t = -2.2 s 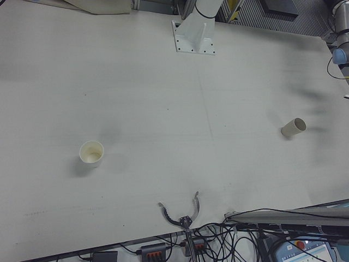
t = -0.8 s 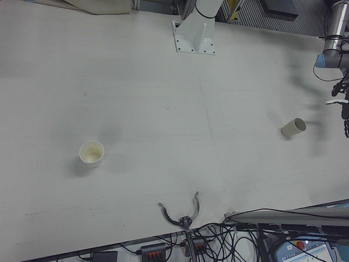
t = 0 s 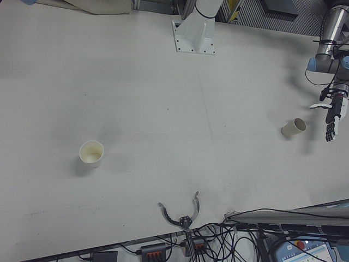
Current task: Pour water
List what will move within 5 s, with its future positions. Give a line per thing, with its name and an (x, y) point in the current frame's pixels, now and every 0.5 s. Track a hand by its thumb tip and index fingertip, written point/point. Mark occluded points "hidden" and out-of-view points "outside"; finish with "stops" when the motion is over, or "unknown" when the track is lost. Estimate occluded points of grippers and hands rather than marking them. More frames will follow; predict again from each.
right robot hand: (310, 107)/(332, 138) (303, 109)/(324, 139) (297, 110)/(316, 141) (292, 112)/(309, 143) (291, 114)/(308, 144) (290, 115)/(307, 146) (289, 116)/(306, 147) (289, 116)/(305, 147) (289, 117)/(304, 147) (289, 117)/(302, 145) (289, 118)/(296, 140)

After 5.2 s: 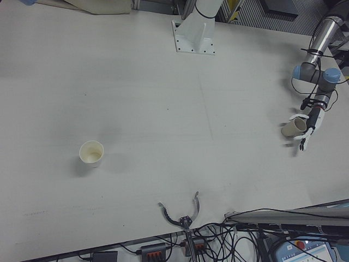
tall beige cup: (294, 127) (294, 126) (294, 125) (296, 123) (299, 120) (302, 117) stops
left robot hand: outside outside outside outside outside outside (68, 138)/(31, 192) (83, 137)/(52, 187) (98, 135)/(72, 182) (104, 135)/(80, 179) (103, 136)/(79, 178)
right robot hand: (290, 118)/(294, 138) (290, 117)/(294, 135) (291, 116)/(293, 132) (292, 115)/(294, 128) (295, 112)/(297, 126) (298, 109)/(300, 123) stops

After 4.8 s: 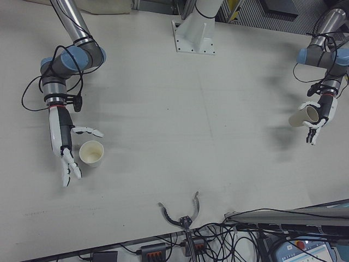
tall beige cup: (303, 116) (304, 116) (304, 116) (304, 116) (304, 116) (304, 116) (303, 116) (303, 116) (301, 115) (300, 114) (290, 112)
left robot hand: (103, 136)/(80, 178) (102, 136)/(78, 179) (101, 136)/(75, 180) (98, 138)/(72, 181) (102, 139)/(77, 181) (106, 140)/(85, 180) (108, 142)/(92, 176) (109, 143)/(99, 172) (108, 142)/(100, 166) (108, 141)/(101, 160) (109, 140)/(104, 157)
right robot hand: (299, 108)/(303, 122) (299, 108)/(303, 122) (299, 109)/(303, 122) (299, 109)/(304, 122) (299, 109)/(304, 122) (299, 109)/(304, 122) (299, 109)/(303, 123) (298, 108)/(303, 123) (297, 107)/(301, 122) (296, 106)/(299, 121) (286, 103)/(288, 118)

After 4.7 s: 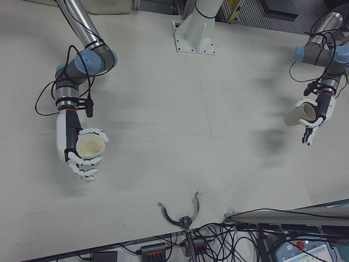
white paper cup: (91, 148) (92, 146) (94, 144) (97, 143) (103, 141) (150, 116) (192, 94) (201, 88) (197, 87) (189, 88) (181, 88)
tall beige cup: (299, 114) (284, 111) (264, 105) (235, 94) (211, 96) (207, 98) (206, 98) (208, 97) (217, 99) (228, 101) (239, 103)
left robot hand: (107, 141)/(102, 158) (110, 139)/(105, 156) (113, 137)/(107, 154) (116, 136)/(110, 153) (121, 134)/(116, 151) (165, 105)/(165, 130) (204, 80)/(209, 108) (216, 73)/(223, 91) (211, 71)/(219, 90) (202, 71)/(210, 93) (192, 71)/(201, 96)
right robot hand: (295, 106)/(299, 121) (281, 101)/(282, 117) (262, 94)/(260, 110) (232, 83)/(228, 98) (208, 84)/(202, 100) (204, 86)/(198, 101) (203, 87)/(197, 102) (204, 86)/(198, 101) (213, 87)/(208, 103) (224, 90)/(220, 106) (235, 92)/(232, 109)

